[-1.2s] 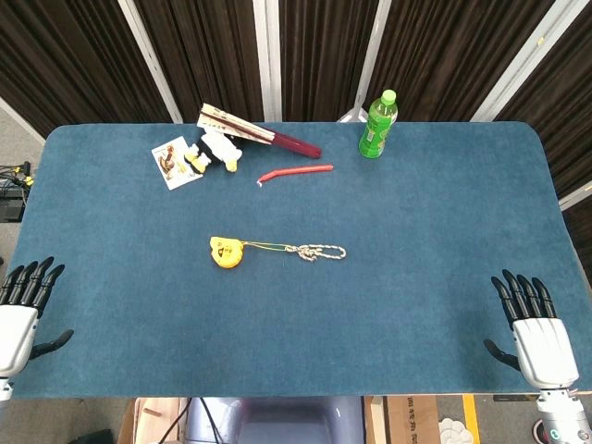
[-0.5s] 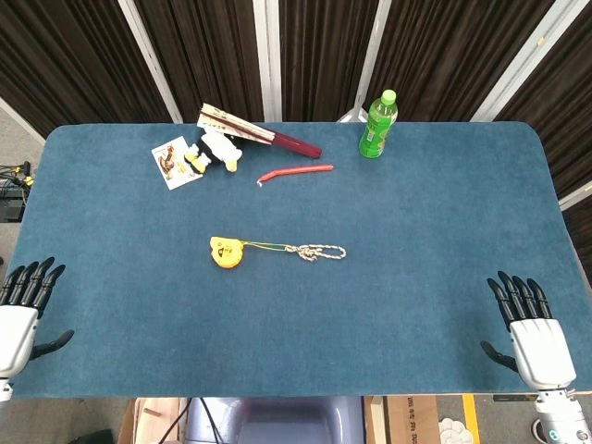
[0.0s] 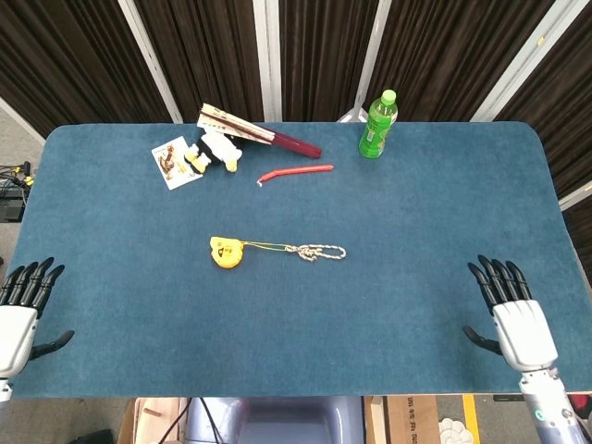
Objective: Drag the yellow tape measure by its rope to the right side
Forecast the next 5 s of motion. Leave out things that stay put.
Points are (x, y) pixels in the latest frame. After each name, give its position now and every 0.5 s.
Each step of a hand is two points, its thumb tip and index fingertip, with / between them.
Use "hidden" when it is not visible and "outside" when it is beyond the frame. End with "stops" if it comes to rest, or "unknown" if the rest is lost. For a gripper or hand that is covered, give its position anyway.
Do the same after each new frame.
yellow tape measure: (227, 252) (227, 252) (227, 252) (227, 252) (227, 252) (227, 252) (227, 252) (227, 252) (227, 252) (230, 252) (253, 259)
braided beige rope: (316, 252) (316, 252) (316, 252) (316, 252) (316, 252) (316, 252) (316, 252) (316, 252) (316, 252) (321, 252) (345, 250)
right robot hand: (463, 327)/(468, 264) (395, 296)/(387, 248) (347, 278)/(338, 244) (336, 268)/(330, 244) (338, 261)/(334, 245) (339, 256)/(338, 246) (339, 256)/(338, 248) (339, 255)/(338, 249) (339, 254)/(339, 248) (349, 251)/(348, 246) (376, 245)/(375, 240)

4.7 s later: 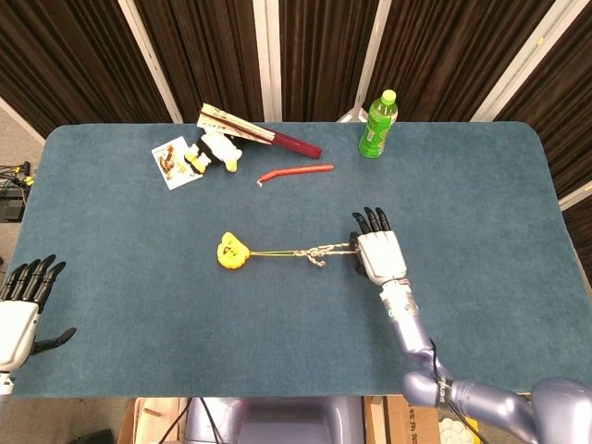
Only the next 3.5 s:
yellow tape measure: (233, 252) (266, 265) (320, 271) (374, 271) (428, 255) (458, 241) stops
braided beige rope: (325, 253) (358, 249) (408, 238) (460, 225) (512, 205) (543, 206) (538, 239) (538, 239)
right robot hand: (355, 250)/(353, 244) (390, 242)/(389, 237) (439, 228)/(440, 222) (490, 211)/(492, 205) (542, 190)/(546, 183) (565, 190)/(574, 176) (538, 215)/(557, 169) (508, 246)/(523, 196)

